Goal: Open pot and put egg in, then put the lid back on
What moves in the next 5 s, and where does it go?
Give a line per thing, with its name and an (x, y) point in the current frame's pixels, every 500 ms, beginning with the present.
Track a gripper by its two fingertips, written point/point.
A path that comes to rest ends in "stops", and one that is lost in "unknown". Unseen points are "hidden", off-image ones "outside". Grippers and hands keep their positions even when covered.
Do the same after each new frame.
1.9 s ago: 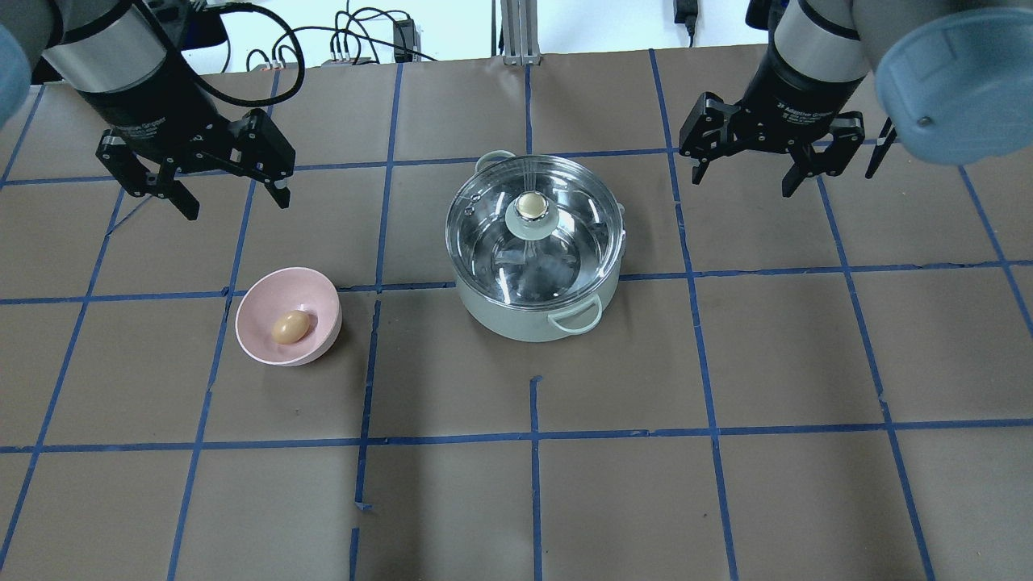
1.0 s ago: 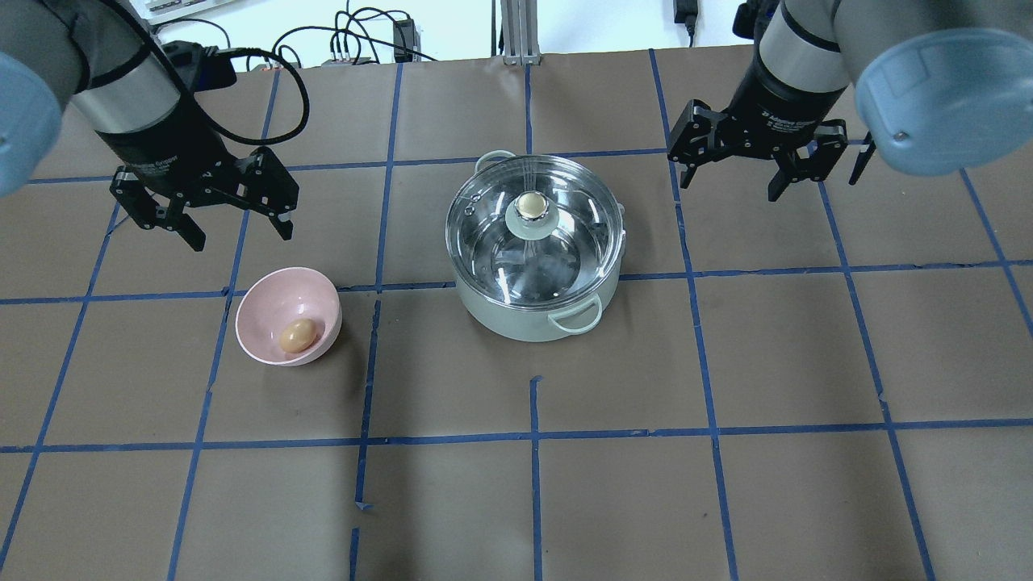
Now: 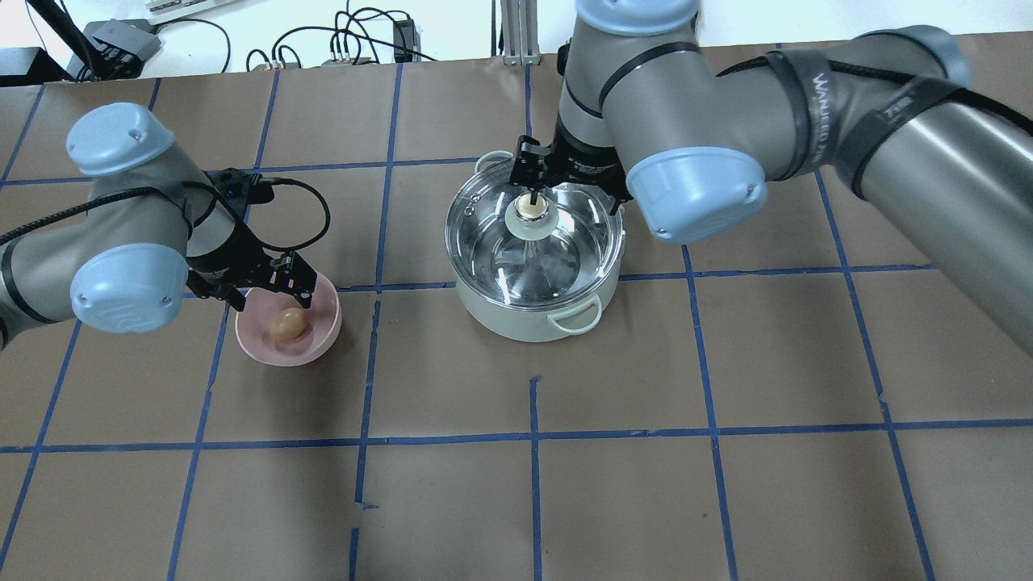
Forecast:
glass pot lid with knob: (534, 231) (534, 231) (533, 231) (537, 229) (582, 203) (626, 176) (690, 175) (711, 177) (711, 181) stops
robot's left gripper: (251, 313)/(310, 312) (254, 314)/(312, 315) (255, 311)/(312, 312) (255, 309)/(313, 311) (259, 305)/(313, 315) (262, 306)/(312, 324) (264, 305)/(312, 324) (269, 310)/(312, 327) (276, 313)/(309, 326) (287, 313)/(311, 322) (286, 309)/(309, 318)
robot's right gripper: (511, 200)/(578, 213) (494, 203)/(559, 212) (490, 206)/(554, 211) (504, 212)/(541, 214) (516, 195)/(552, 198) (597, 151)/(634, 154) (679, 150)/(716, 153) (691, 157)/(729, 158) (689, 159)/(726, 161) (688, 163)/(726, 164) (686, 170)/(723, 171)

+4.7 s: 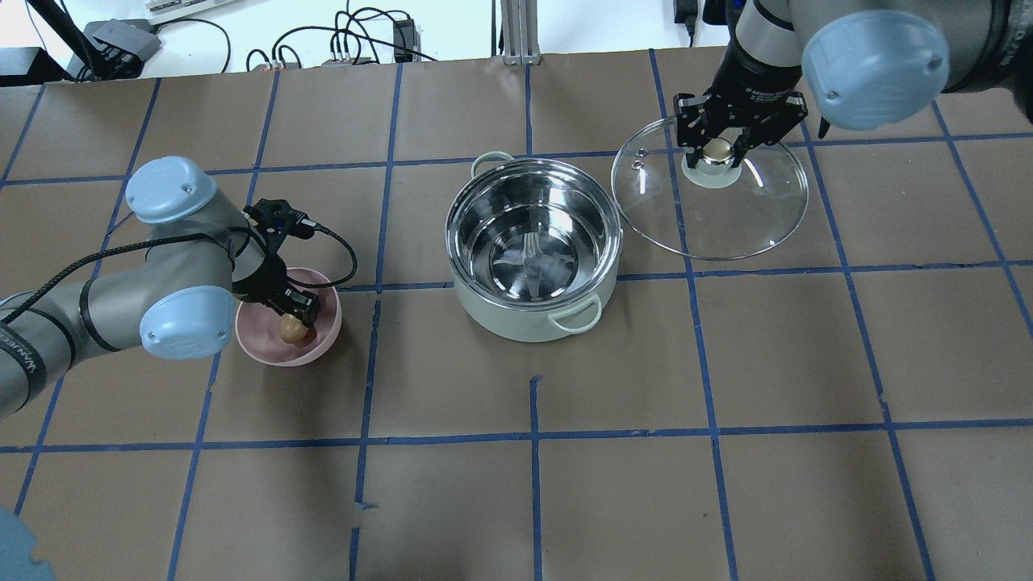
brown egg: (295, 328) (289, 308) (282, 288) (290, 267) (387, 241) (472, 220) (477, 232) (482, 244) (483, 250) (483, 255) (482, 259)
glass pot lid with knob: (710, 187) (709, 189) (708, 192) (707, 194) (707, 194) (707, 194) (707, 194) (707, 194) (695, 190) (680, 187) (641, 190)
robot's left gripper: (287, 311)/(310, 320) (285, 306)/(308, 315) (273, 279)/(299, 287) (291, 239)/(320, 243) (394, 215)/(426, 216) (468, 205)/(499, 206) (472, 217)/(503, 221) (465, 228)/(494, 233) (447, 204)/(497, 212) (316, 168)/(390, 168) (197, 177)/(284, 171)
robot's right gripper: (687, 166)/(725, 167) (686, 172)/(723, 174) (686, 173)/(723, 174) (686, 173)/(723, 174) (686, 173)/(723, 174) (686, 173)/(723, 175) (686, 174)/(723, 175) (686, 174)/(723, 175) (687, 174)/(724, 174) (673, 164)/(711, 165) (576, 166)/(614, 168)

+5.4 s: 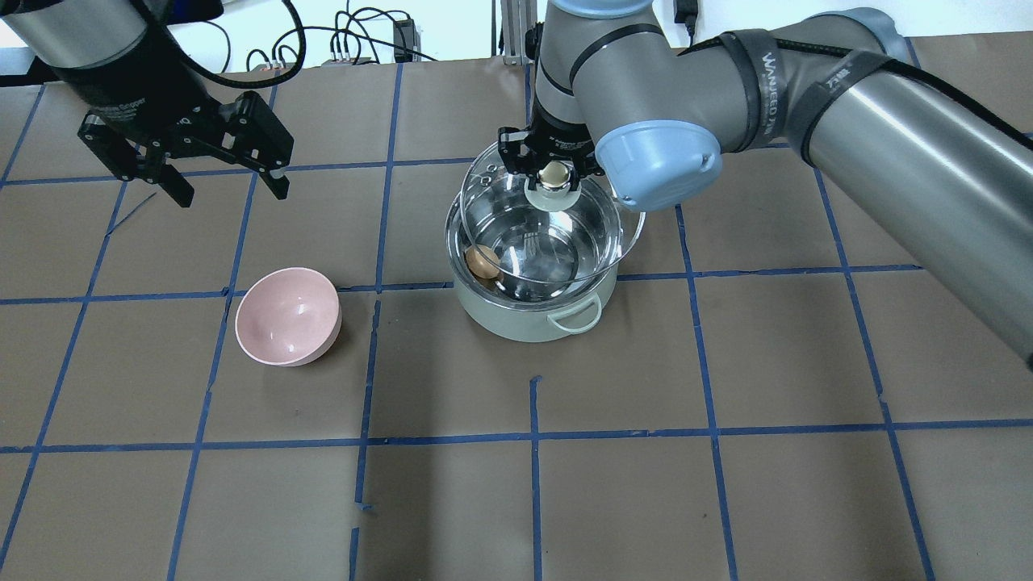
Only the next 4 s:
glass pot lid with knob: (552, 208) (528, 221) (525, 224) (526, 226) stops
robot's right gripper: (529, 182)/(565, 184) (504, 193)/(540, 196) (500, 203)/(536, 206) (501, 205)/(537, 207) (501, 204)/(539, 206) (501, 205)/(543, 207) (525, 174)/(573, 178) (633, 123)/(704, 131) (693, 136)/(772, 145)

